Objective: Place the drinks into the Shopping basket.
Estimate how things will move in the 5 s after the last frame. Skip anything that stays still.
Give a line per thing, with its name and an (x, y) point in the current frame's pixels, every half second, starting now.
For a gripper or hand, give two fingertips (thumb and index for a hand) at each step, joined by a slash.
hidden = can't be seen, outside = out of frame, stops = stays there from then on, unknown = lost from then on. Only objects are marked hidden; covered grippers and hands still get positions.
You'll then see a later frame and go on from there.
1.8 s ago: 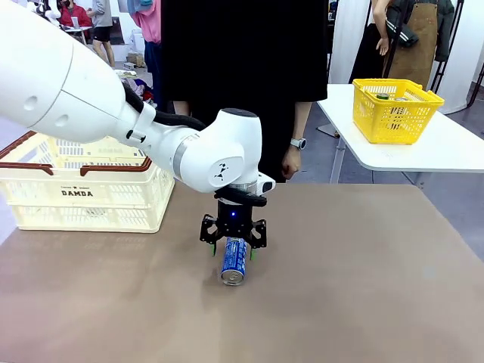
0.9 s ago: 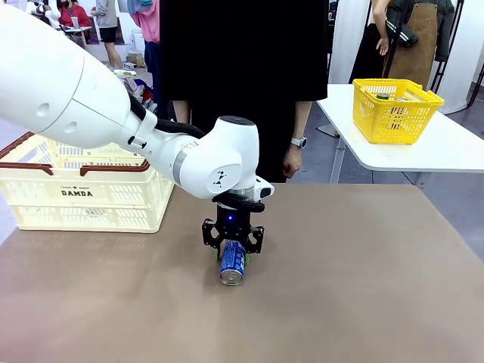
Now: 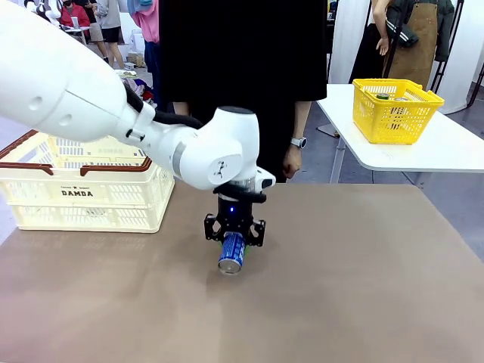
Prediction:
blue drink can: (232, 251) (244, 212) (248, 207) (193, 168) (116, 121) (99, 133) (92, 139) (93, 140) (94, 142) (101, 151) (110, 167)
human hand on the left: (192, 169)/(188, 171) (196, 170)/(191, 172) (203, 176)/(199, 177) (205, 176)/(200, 178) (201, 174)/(197, 175) (199, 169)/(194, 171) (198, 168)/(193, 169) (199, 169)/(194, 171) stops
robot's left gripper: (244, 257)/(226, 254) (258, 218)/(236, 217) (260, 211)/(237, 211) (244, 188)/(222, 187) (128, 120)/(104, 119) (106, 137)/(84, 139) (111, 143)/(90, 145) (106, 147)/(88, 144) (108, 142)/(92, 140) (120, 155)/(104, 154) (127, 174)/(112, 174)

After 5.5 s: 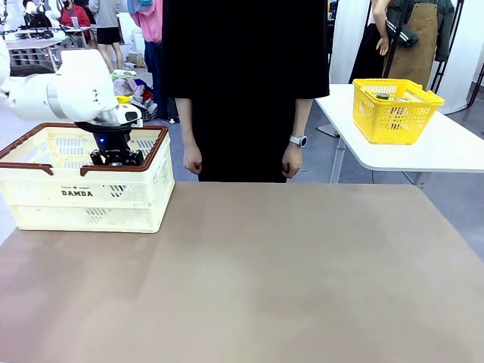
blue drink can: (118, 183) (118, 186) (129, 194) stops
green and white soda can: (381, 109) (381, 109) (381, 109) (381, 109) (381, 109) (381, 109) (384, 98) (396, 54) (354, 98) (261, 227) (236, 269)
human hand on the left: (200, 171)/(196, 172) (200, 171)/(196, 172) (200, 171)/(196, 172) (212, 174)/(208, 176) (224, 177)/(219, 179) (245, 177)/(240, 178) (235, 174)/(229, 175) (217, 174)/(212, 175) (206, 173)/(202, 174) outside outside
human hand with wristwatch on the right: (283, 174)/(288, 176) (283, 174)/(288, 176) (283, 174)/(288, 176) (290, 162)/(295, 164) (297, 149)/(302, 151) (334, 101)/(344, 103) (380, 89)/(393, 88) (389, 49)/(408, 44) (341, 87)/(368, 89) (247, 213)/(273, 222) (223, 254)/(251, 266)
robot's left gripper: (134, 184)/(119, 183) (135, 182)/(117, 180) (138, 176)/(111, 174) (136, 154)/(107, 150) (107, 123)/(83, 135) outside outside outside stops

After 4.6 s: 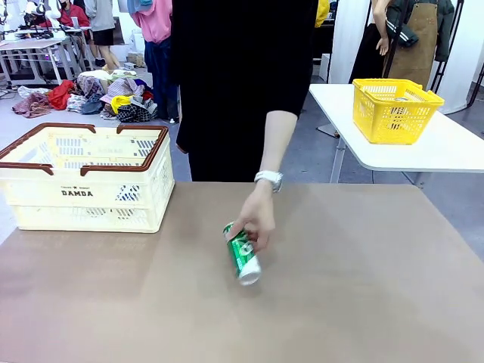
green and white soda can: (242, 253) (234, 273) stops
blue and white Pocari Sweat can: (399, 113) (399, 113) (399, 113) (399, 113) (399, 113) (399, 113) (399, 113) (399, 113) (399, 113) (412, 83) (394, 87)
human hand with wristwatch on the right: (228, 238)/(253, 249) (222, 258)/(250, 270) (231, 231)/(262, 247) (298, 168)/(303, 169) (300, 172)/(305, 175) (296, 172)/(302, 175) (322, 149)/(328, 152) (376, 101)/(386, 106) (391, 96)/(405, 99) (404, 74)/(423, 71) (384, 78)/(409, 75)
robot's left gripper: outside outside outside (51, 143)/(58, 165) (78, 177)/(79, 190) (202, 271)/(177, 245) (195, 269)/(172, 244) (216, 267)/(189, 245) (253, 269)/(221, 253) (248, 281)/(213, 266) (248, 279)/(213, 265)

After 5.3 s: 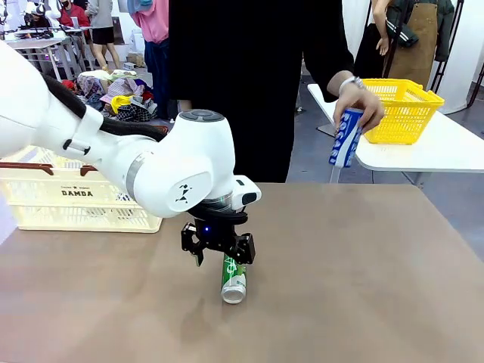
blue and white Pocari Sweat can: (346, 138) (323, 184) (315, 222) (313, 239) (314, 245) (314, 251) stops
human hand with wristwatch on the right: (337, 126)/(361, 126) (315, 170)/(337, 174) (307, 205)/(326, 216) (301, 206)/(317, 218) (295, 186)/(305, 193) (289, 166)/(293, 169) (288, 155)/(292, 157) outside outside outside outside
robot's left gripper: (240, 273)/(203, 264) (242, 254)/(206, 253) (81, 167)/(64, 185) (89, 172)/(72, 191) (160, 206)/(131, 212) (239, 258)/(197, 248) (246, 284)/(207, 271) (252, 279)/(215, 268) (260, 287)/(224, 276) (255, 284)/(226, 275) (250, 281)/(228, 275)

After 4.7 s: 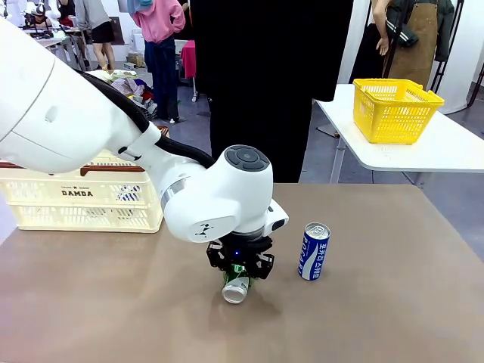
green and white soda can: (238, 275) (240, 266) (225, 234) (221, 231) (203, 193) (167, 133) (134, 123) (124, 128) (124, 145) (124, 164) (125, 178)
robot's left gripper: (251, 283)/(228, 276) (252, 275)/(230, 269) (240, 234)/(216, 227) (242, 244)/(218, 237) (232, 193)/(211, 188) (179, 139)/(162, 139) (150, 129)/(131, 132) (141, 136)/(122, 138) (138, 155)/(119, 156) (140, 175)/(120, 175) (140, 185)/(121, 184)

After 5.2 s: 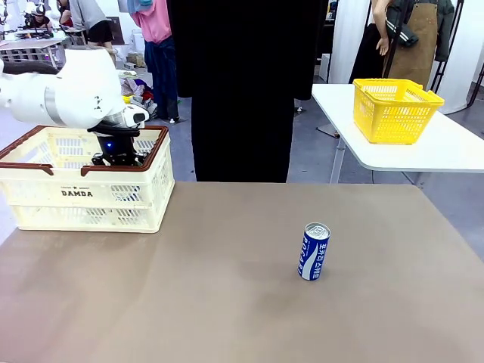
green and white soda can: (126, 183) (126, 188) (125, 194) (126, 201) (130, 205) (133, 207) stops
robot's left gripper: (140, 188)/(121, 188) (141, 191)/(123, 191) (144, 184)/(115, 184) (142, 169)/(111, 171) (137, 106)/(104, 123) (112, 112)/(92, 143) (87, 132)/(83, 172) (91, 131)/(87, 171) stops

